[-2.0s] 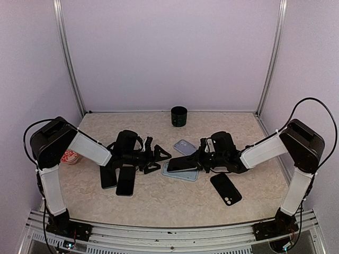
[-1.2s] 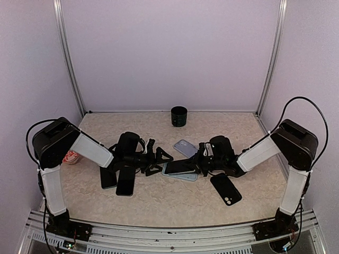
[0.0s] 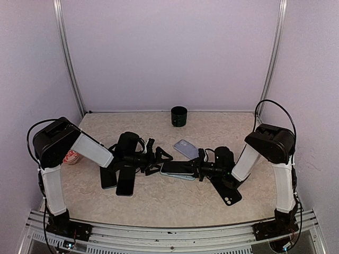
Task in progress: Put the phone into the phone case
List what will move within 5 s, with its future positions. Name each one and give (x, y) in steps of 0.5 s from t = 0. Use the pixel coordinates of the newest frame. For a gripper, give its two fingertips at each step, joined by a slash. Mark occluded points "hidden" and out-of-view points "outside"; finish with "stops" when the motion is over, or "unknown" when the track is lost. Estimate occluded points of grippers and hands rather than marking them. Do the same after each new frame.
robot's left gripper: (162, 169)/(172, 159) (162, 169)/(172, 159) (162, 169)/(172, 159) (162, 169)/(171, 160) (163, 169)/(170, 161) (164, 171)/(167, 168) (164, 169)/(166, 166) (163, 166)/(165, 163) (165, 164)/(166, 161) stops

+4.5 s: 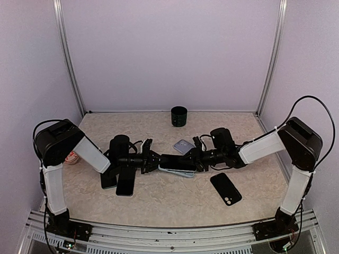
black phone: (177, 162) (177, 163) (176, 160) (175, 156) (178, 150) stops
light blue phone case: (177, 167) (176, 167) (175, 164) (175, 159) (177, 152) (180, 154) (180, 154) (180, 154) (178, 154) stops
robot's left gripper: (166, 162)/(167, 160) (166, 162)/(166, 160) (163, 161)/(164, 160) (164, 155)/(164, 153) (165, 149)/(165, 148) (168, 151)/(168, 149) stops
robot's right gripper: (179, 161)/(184, 165) (182, 163)/(187, 167) (186, 168)/(192, 172) (194, 164)/(199, 170) (195, 153)/(195, 159) (194, 150)/(193, 156) (193, 150)/(193, 153) (192, 152)/(192, 154) (190, 152)/(190, 153) (190, 150)/(190, 151) (191, 152)/(192, 155)

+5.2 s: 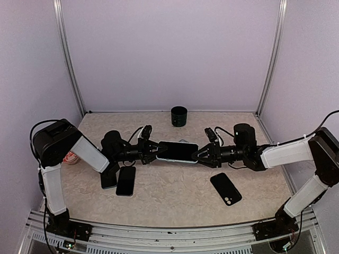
robot's right gripper: (192, 157)/(193, 160) (190, 159)/(191, 161) (188, 155)/(191, 158) (191, 148)/(194, 152) (196, 146)/(197, 149) (199, 149)/(199, 150) (204, 146)/(204, 147) (206, 139)/(206, 143) (200, 144)/(203, 148) (196, 143)/(197, 147) (194, 144)/(194, 145)

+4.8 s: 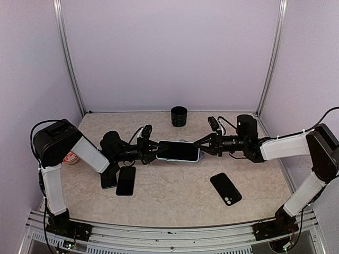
black phone: (178, 151) (179, 153) (181, 155) (180, 153) (180, 152) (187, 156) (191, 160) (192, 166) (192, 168) (194, 161) (193, 150)
light blue phone case: (178, 151) (179, 153) (181, 156) (180, 154) (180, 153) (187, 157) (191, 161) (192, 166) (192, 169) (194, 161) (193, 150)
robot's left gripper: (167, 150)/(167, 148) (168, 151)/(168, 150) (169, 153)/(169, 151) (170, 152)/(170, 151) (168, 150)/(168, 149) (176, 153)/(176, 152) (183, 154)/(183, 154) (182, 160)/(182, 160) (183, 159)/(183, 158) (171, 147)/(172, 142) (176, 148)/(175, 143)
robot's right gripper: (194, 145)/(195, 146) (197, 148)/(197, 149) (199, 149)/(199, 150) (207, 145)/(206, 149) (206, 126)/(205, 132) (194, 144)/(198, 147) (200, 157)/(203, 157) (200, 169)/(201, 168) (200, 169)/(201, 168) (203, 165)/(204, 165) (202, 152)/(203, 152)

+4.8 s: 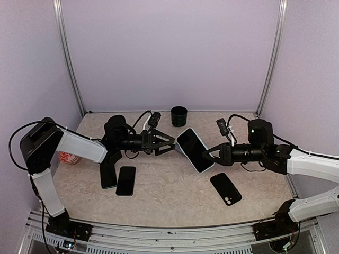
black phone: (195, 150) (186, 150) (177, 150) (176, 149) (175, 150) (174, 148) (174, 147) (173, 146) (173, 146) (174, 147) (175, 150)
light blue phone case: (195, 150) (186, 150) (177, 150) (176, 150) (175, 150) (174, 148) (174, 147) (173, 147) (173, 147) (174, 147) (175, 151)
robot's left gripper: (175, 147)/(174, 141) (178, 152)/(177, 147) (178, 152)/(177, 150) (177, 150)/(176, 150) (177, 152)/(177, 151) (174, 148)/(174, 147) (173, 148)/(173, 147) (173, 147)/(173, 146) (173, 147)/(173, 146) (174, 148)/(174, 147) (176, 151)/(176, 150)
robot's right gripper: (204, 154)/(204, 153) (196, 148)/(197, 148) (184, 155)/(185, 155) (181, 154)/(183, 154) (188, 156)/(192, 154) (194, 166)/(198, 164) (188, 164)/(189, 165) (187, 164)/(188, 164) (190, 162)/(190, 162) (195, 158)/(197, 158) (185, 155)/(188, 156)

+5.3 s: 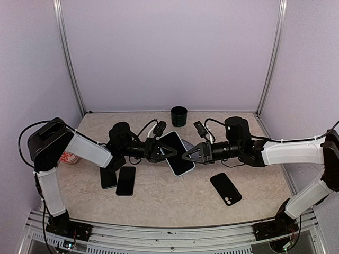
black phone: (176, 153) (176, 153) (173, 142) (157, 131) (149, 134) (143, 137) (143, 138) (142, 138) stops
light blue phone case: (176, 153) (176, 153) (173, 143) (157, 132) (149, 134) (143, 138) (143, 139) (142, 139) stops
robot's left gripper: (177, 154)/(177, 154) (177, 155)/(176, 151) (166, 144)/(167, 136) (115, 122)/(124, 110) (94, 138)/(104, 127) (91, 139)/(101, 130) (90, 139)/(99, 132) (90, 141)/(100, 133) (92, 147)/(101, 138) (98, 151)/(111, 143) (127, 122)/(147, 121)
robot's right gripper: (183, 158)/(183, 158) (182, 157)/(183, 158) (179, 145)/(180, 145) (159, 132)/(160, 132) (150, 137)/(151, 138) (144, 138)/(146, 140) (143, 139)/(149, 144) (146, 142)/(153, 145) (142, 141)/(149, 144) (151, 135)/(163, 136) (177, 133)/(196, 135)

